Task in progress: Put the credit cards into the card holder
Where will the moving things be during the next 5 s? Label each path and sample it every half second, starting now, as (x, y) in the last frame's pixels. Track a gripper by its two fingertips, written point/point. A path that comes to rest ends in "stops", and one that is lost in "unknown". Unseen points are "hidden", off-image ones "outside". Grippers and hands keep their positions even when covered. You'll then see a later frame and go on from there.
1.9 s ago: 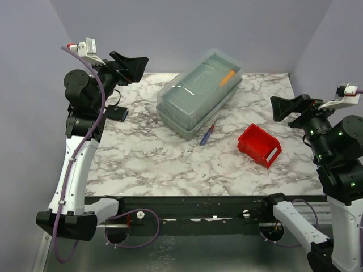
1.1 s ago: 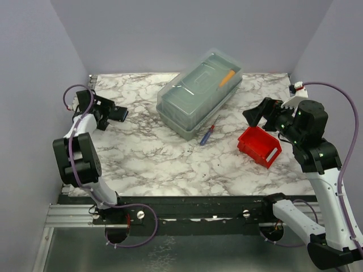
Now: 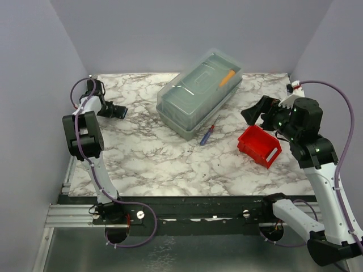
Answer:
black card holder: (116, 112) (154, 142) (175, 168) (175, 169) (175, 169) (175, 169) (175, 169) (176, 170) (175, 170) (176, 169) (180, 167)
robot's left gripper: (114, 116)/(114, 115) (142, 134)/(144, 133) (169, 171)/(174, 169) (170, 169)/(174, 168) (171, 168)/(171, 168) (171, 168)/(171, 168) (171, 168)/(171, 168) (173, 168)/(173, 168) (171, 167)/(171, 167) (169, 168)/(173, 165) (167, 167)/(179, 160)
robot's right gripper: (243, 111)/(261, 115) (227, 139)/(242, 143) (191, 175)/(207, 173) (179, 174)/(184, 173) (176, 168)/(178, 168) (172, 165)/(180, 163) (176, 165)/(179, 165) (189, 170)/(189, 170) (184, 171)/(189, 170) (189, 165)/(189, 165) (186, 156)/(186, 156)

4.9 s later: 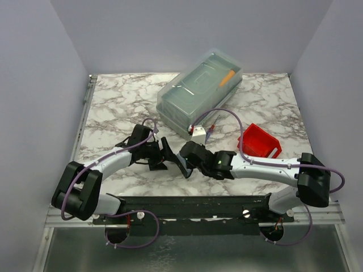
black card holder: (181, 167) (179, 168) (179, 168) (178, 169) (178, 169) (184, 170) (189, 170) stops
robot's left gripper: (168, 167)/(179, 161) (168, 167)/(179, 160) (166, 169)/(178, 162) (167, 168)/(180, 161) (168, 169)/(182, 162) (171, 165)/(182, 159) (178, 161)/(183, 157) (180, 161)/(184, 159) (183, 164)/(185, 163) (184, 168)/(186, 167) (179, 164)/(189, 161)
robot's right gripper: (187, 156)/(187, 156) (186, 157)/(186, 157) (191, 160)/(191, 160) (186, 161)/(186, 161) (185, 161)/(185, 161) (197, 164)/(197, 164) (205, 170)/(205, 170) (205, 170)/(205, 170) (205, 170)/(205, 170) (199, 166)/(202, 167) (197, 166)/(203, 166)

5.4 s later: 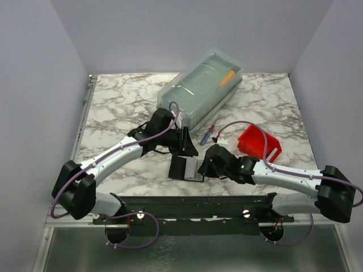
black card holder: (187, 169) (187, 169) (186, 169) (185, 169) (185, 169) (185, 169) (185, 169) (185, 169) (185, 170) (183, 171) (179, 171)
robot's left gripper: (193, 155)/(198, 154) (192, 172)/(192, 172) (178, 168)/(178, 168) stops
robot's right gripper: (199, 170)/(201, 170) (201, 174)/(201, 174) (199, 174)/(199, 174) (186, 168)/(186, 168) (187, 167)/(192, 168) (193, 173)/(199, 174) (192, 172)/(198, 173) (188, 172)/(194, 173) (187, 173)/(193, 174) (177, 174)/(183, 174) (174, 164)/(182, 165)

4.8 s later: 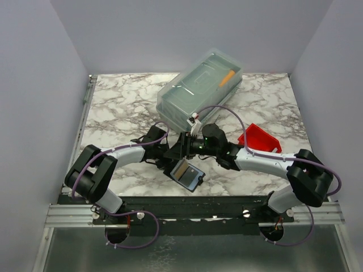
black card holder: (181, 171) (175, 171) (173, 171) stops
robot's left gripper: (177, 169)/(177, 169) (168, 167)/(174, 164) (165, 157)/(174, 153) (177, 165)/(180, 164) (167, 169)/(167, 169) (171, 169)/(171, 169) (172, 169)/(172, 169) (172, 169)/(172, 169) (171, 169)/(172, 169) (170, 169)/(173, 168) (164, 171)/(171, 165)
robot's right gripper: (165, 155)/(171, 154) (186, 178)/(194, 179) (188, 177)/(193, 178) (187, 174)/(190, 175) (183, 174)/(188, 175) (181, 173)/(187, 175) (177, 171)/(183, 174) (172, 166)/(179, 168) stops

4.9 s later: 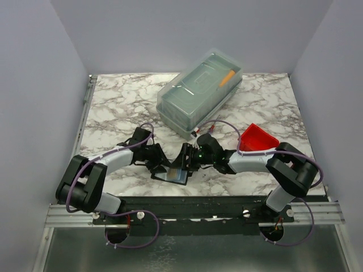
robot's left gripper: (166, 170)/(172, 166) (160, 169)/(170, 162) (161, 169)/(170, 162) (161, 169)/(171, 162) (167, 170)/(171, 167) (168, 171)/(171, 170) (169, 171)/(171, 170) (169, 171)/(170, 170) (169, 171)/(170, 170) (167, 172)/(169, 171) (161, 169)/(164, 167)
robot's right gripper: (171, 167)/(178, 168) (170, 165)/(175, 166) (172, 166)/(173, 166) (173, 168)/(173, 168) (179, 172)/(184, 173) (178, 173)/(183, 175) (177, 173)/(183, 176) (177, 174)/(184, 177) (173, 173)/(180, 176) (170, 171)/(176, 173) (165, 168)/(170, 169)

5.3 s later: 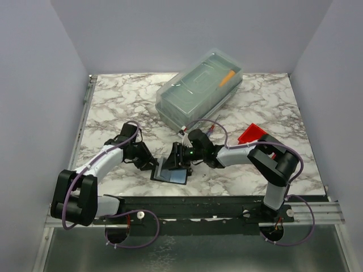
robot's left gripper: (155, 167)/(159, 164) (152, 158)/(157, 155) (159, 165)/(165, 161) (166, 170)/(175, 165) (168, 164)/(178, 160) (159, 166)/(172, 160) (166, 168)/(178, 162) (179, 171)/(190, 165) (178, 162)/(189, 159) (172, 178)/(178, 175) (173, 167)/(184, 162)
robot's right gripper: (163, 168)/(168, 169) (165, 169)/(171, 170) (171, 171)/(178, 172) (175, 171)/(182, 172) (179, 167)/(186, 168) (177, 168)/(184, 168) (176, 167)/(183, 168) (185, 168)/(192, 169) (187, 169)/(198, 170) (186, 169)/(194, 169) (196, 166)/(196, 166)

